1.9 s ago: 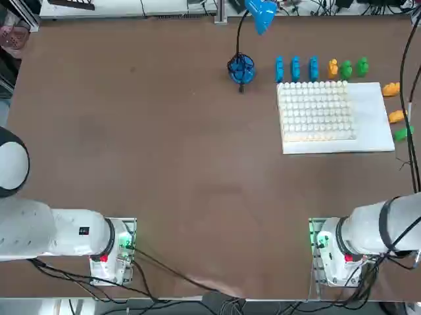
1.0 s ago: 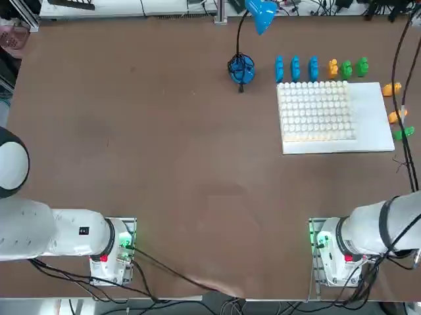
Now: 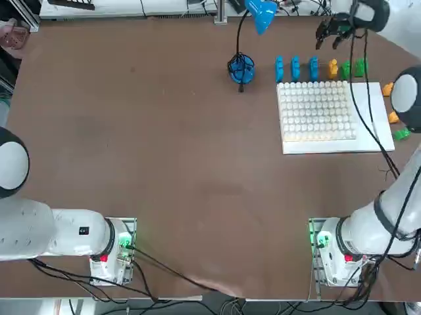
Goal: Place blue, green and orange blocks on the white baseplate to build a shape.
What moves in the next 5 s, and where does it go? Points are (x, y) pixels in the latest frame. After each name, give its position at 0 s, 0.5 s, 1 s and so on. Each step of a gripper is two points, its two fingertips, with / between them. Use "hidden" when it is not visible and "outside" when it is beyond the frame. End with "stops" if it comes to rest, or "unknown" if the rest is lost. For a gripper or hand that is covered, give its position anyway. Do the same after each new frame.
long blue block: (314, 69) (314, 69) (314, 69) (314, 69) (314, 69) (315, 67) (323, 54) (328, 68) (330, 91) (329, 109) (335, 121)
right gripper: (317, 49)/(334, 49) (307, 57)/(323, 56) (306, 63)/(322, 63) (308, 67)/(322, 66) (309, 68)/(319, 67) (311, 65)/(320, 65) (318, 52)/(327, 52) (323, 65)/(332, 65) (326, 87)/(335, 87) (325, 106)/(334, 106) (330, 118)/(339, 117)

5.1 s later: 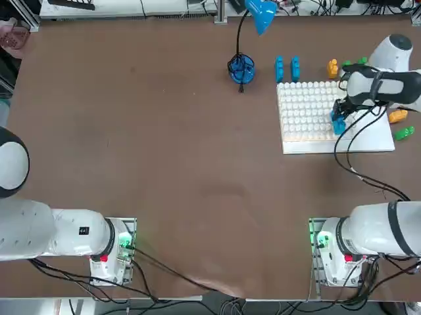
long blue block: (338, 122) (338, 124) (335, 123) (332, 122) (331, 121) (331, 121) (331, 121) (331, 122) (330, 124) stops
right gripper: (334, 119)/(343, 118) (333, 121)/(342, 120) (330, 121)/(340, 119) (327, 119)/(336, 118) (327, 119)/(336, 117) (327, 119)/(336, 117) (327, 119)/(336, 117) (327, 120)/(336, 119) (326, 122)/(336, 121) stops

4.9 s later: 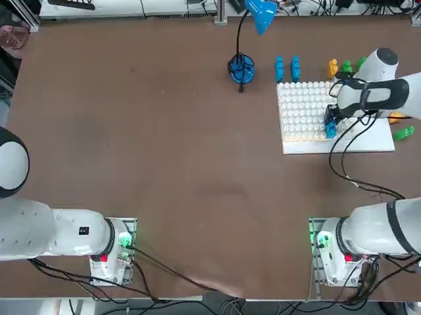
long blue block: (295, 69) (295, 69) (295, 69) (295, 69) (295, 69) (295, 69) (295, 69) (295, 69) (296, 69) (297, 65) (301, 51)
right gripper: (326, 125)/(335, 123) (324, 124)/(337, 123) (324, 118)/(340, 118) (326, 99)/(344, 98) (315, 77)/(332, 77) (299, 61)/(316, 62) (294, 62)/(309, 65) (289, 64)/(303, 67) (291, 66)/(302, 68) (293, 64)/(302, 65) (298, 52)/(306, 49)

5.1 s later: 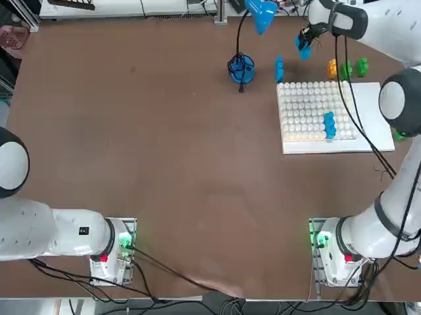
long blue block: (303, 47) (307, 61) (312, 77) (317, 92) (320, 101) (321, 106) (322, 109) stops
right gripper: (300, 49)/(307, 45) (307, 64)/(311, 58) (314, 81)/(316, 73) (320, 97)/(322, 89) (323, 106)/(325, 99) (325, 111)/(326, 103) (326, 112)/(326, 105) (326, 114)/(327, 106) stops

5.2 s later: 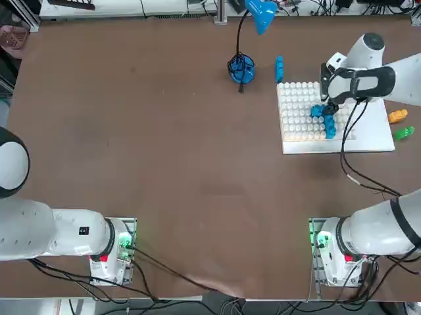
right gripper: (325, 117)/(326, 106) (326, 100)/(327, 90) (332, 72)/(334, 62) (334, 53)/(338, 46) (330, 53)/(344, 46) (327, 54)/(343, 56) (339, 59)/(355, 61) (341, 68)/(357, 68) (343, 70)/(353, 70) (342, 68)/(352, 68) (338, 63)/(348, 63)

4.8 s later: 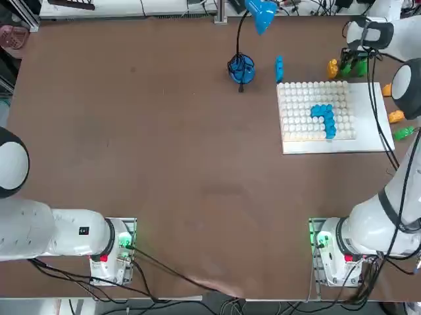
short green block: (346, 68) (338, 58) (332, 79) (325, 104) (322, 118) (321, 122) stops
right gripper: (341, 68)/(351, 68) (334, 58)/(344, 58) (329, 80)/(339, 79) (321, 105)/(332, 104) (318, 120)/(327, 119) (317, 124)/(327, 124) (315, 128)/(326, 127) (314, 127)/(325, 126) (317, 125)/(327, 124) stops

